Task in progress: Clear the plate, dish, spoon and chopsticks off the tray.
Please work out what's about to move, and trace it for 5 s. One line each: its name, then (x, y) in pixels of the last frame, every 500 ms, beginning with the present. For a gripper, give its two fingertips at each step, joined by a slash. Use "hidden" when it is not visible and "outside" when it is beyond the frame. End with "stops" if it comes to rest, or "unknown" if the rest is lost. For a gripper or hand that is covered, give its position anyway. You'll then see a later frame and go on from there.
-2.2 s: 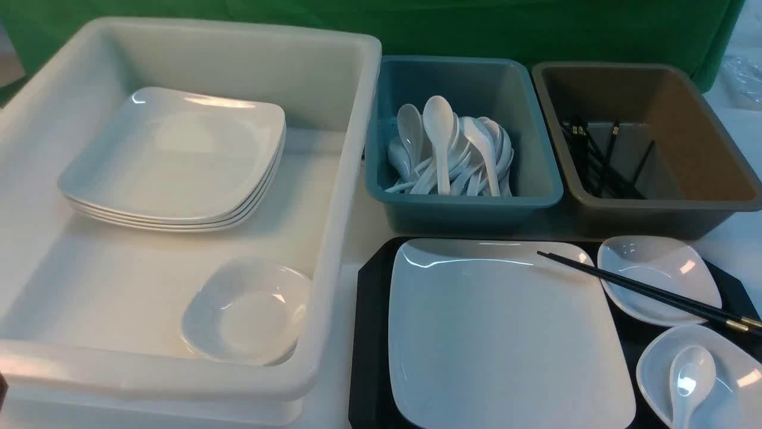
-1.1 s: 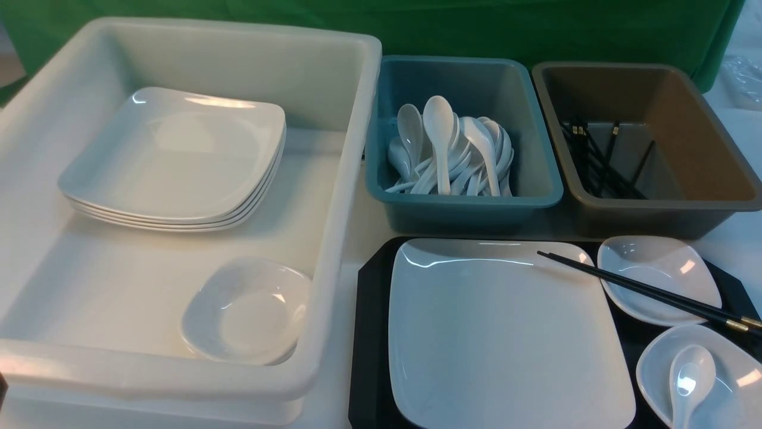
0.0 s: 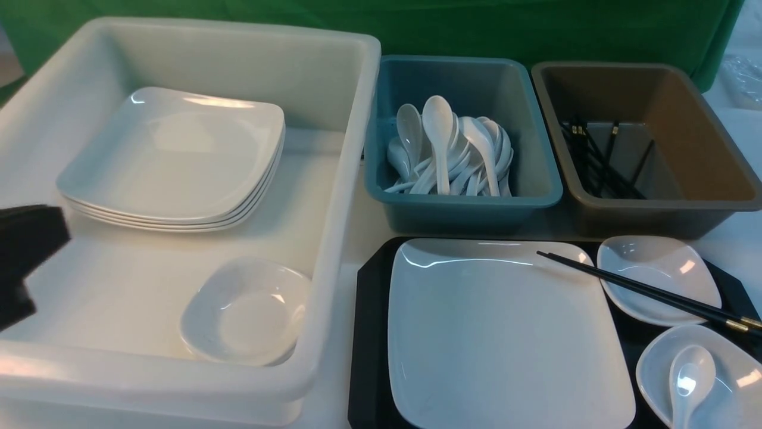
white spoon: (689, 386) (689, 386) (689, 386) (689, 386) (686, 388) (679, 386) (668, 371) (649, 332) (556, 149) (492, 100) (467, 150)
robot's left gripper: (49, 224)/(51, 224) (219, 249)/(220, 250) (146, 235)/(147, 236) (133, 243)/(134, 244) (149, 267)/(150, 268) (150, 268)/(151, 269) (150, 267)/(151, 268) (147, 259)/(148, 260) (89, 129)/(91, 130) (122, 189)/(124, 190) (151, 269)/(152, 271)
robot's right gripper: outside outside outside (724, 420)/(756, 421) (668, 390)/(722, 407) (653, 386)/(701, 400) (682, 385)/(689, 387) (692, 377)/(697, 378) (565, 70)/(570, 72) (502, 77)/(535, 81) (687, 246)/(712, 231)

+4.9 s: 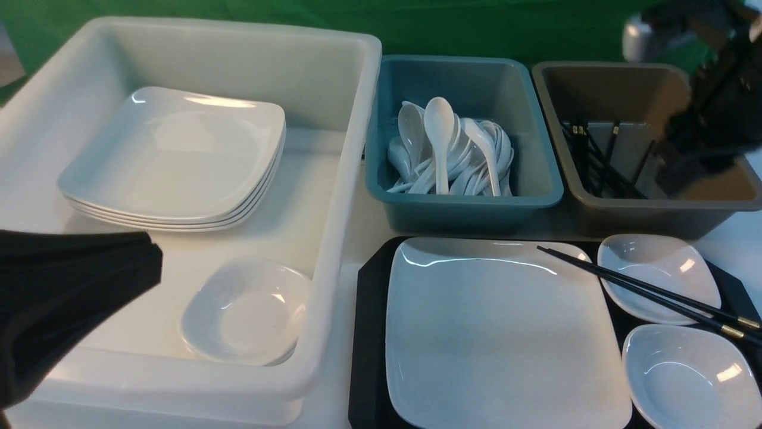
black chopsticks: (655, 293) (657, 292) (662, 289) (666, 287) (668, 287) (652, 270) (626, 240) (644, 79) (638, 157) (646, 162) (646, 162)
robot's left gripper: (146, 252)/(147, 253) (158, 275)/(159, 277) (159, 278)/(160, 280) (159, 278)/(160, 280) (159, 278)/(160, 280) (159, 278)/(160, 279) (147, 238)/(148, 240) (105, 149)/(107, 150) (105, 148)/(106, 150) (163, 282)/(164, 283) (168, 303)/(169, 305)
robot's right gripper: (650, 164)/(671, 153) (662, 298)/(698, 272) (650, 301)/(682, 273) (653, 293)/(669, 277) (659, 299)/(671, 288) (661, 298)/(669, 290) (632, 256)/(637, 245) (632, 78)/(645, 76) (618, 96)/(651, 99) (666, 199)/(681, 194) outside/(710, 423)

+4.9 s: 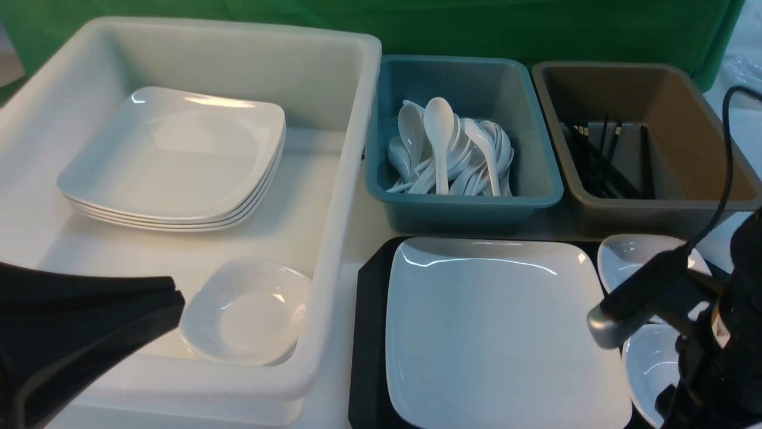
small white dish: (693, 379) (693, 379) (701, 332) (708, 286) (329, 200) (244, 274) (245, 307) stops
robot's left gripper: (168, 303)/(169, 305) (168, 303)/(169, 305) (168, 303)/(169, 305) (160, 288)/(161, 290) outside outside outside outside outside outside outside
robot's right gripper: outside/(717, 403) outside/(682, 401) outside/(673, 424) (708, 371)/(714, 366) (293, 182)/(298, 173) (219, 284)/(222, 278) (225, 318)/(240, 285) (177, 231)/(213, 180) (652, 271)/(677, 249) (641, 319)/(669, 291) (627, 333)/(646, 304)

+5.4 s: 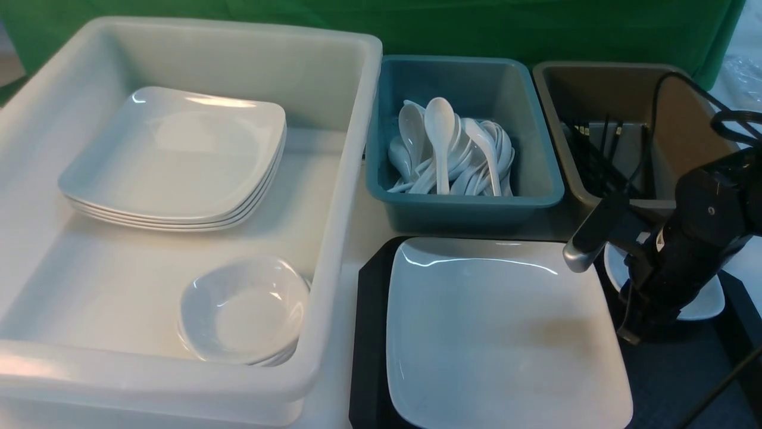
small white dish: (663, 276) (673, 265) (258, 200) (236, 272) hidden hidden (243, 306) stops
robot's left gripper: outside outside outside outside outside (129, 323)/(130, 325) (415, 414)/(415, 417) (413, 416)/outside (414, 396)/outside (424, 390)/(414, 423) (431, 388)/(424, 412)
robot's right gripper: (632, 319)/(642, 304) (647, 282)/(652, 278) (236, 236)/(241, 229) (193, 310)/(198, 302) (205, 321)/(240, 262) (417, 170)/(420, 166) outside outside outside outside outside

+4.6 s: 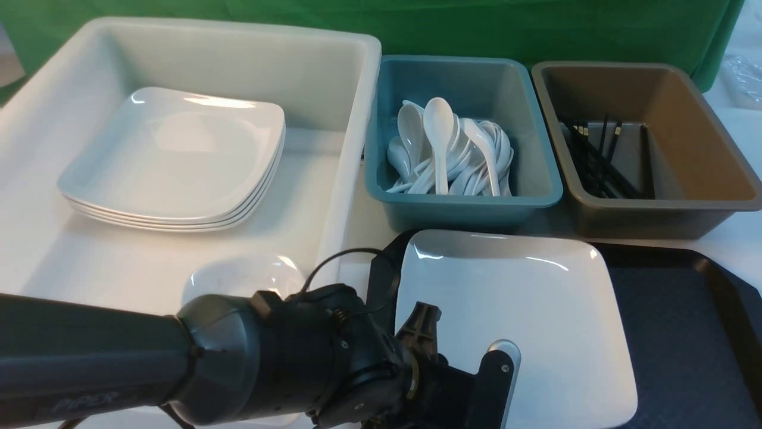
white square plate: (512, 330) (510, 327) (510, 327) (509, 327) (494, 334) (493, 284) (501, 194) (424, 142) (217, 145) (178, 150) (176, 152)
black tray: (560, 342) (560, 342) (560, 342) (559, 342) (547, 344) stops
robot's left gripper: (428, 392)/(421, 415) (432, 386)/(422, 416) (442, 373)/(429, 418) (436, 382)/(425, 420) (423, 396)/(418, 416) (456, 417)/(455, 421) (477, 356)/(477, 361) (252, 136)/(254, 140) (177, 176)/(179, 179) (201, 198)/(203, 202) (209, 177)/(241, 220)

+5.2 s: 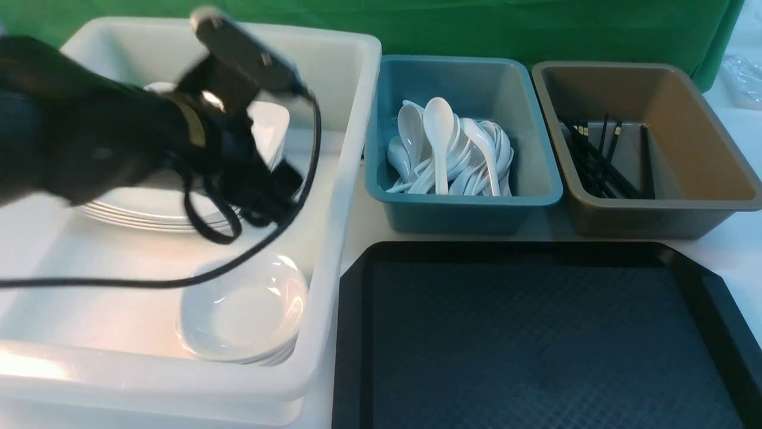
robot's left gripper: (236, 147)/(286, 188) (118, 163)/(119, 164) (109, 243)/(110, 244) (117, 254)/(119, 255) (117, 254)/(118, 255) (117, 254)/(118, 255) (113, 248)/(115, 250) outside outside stops

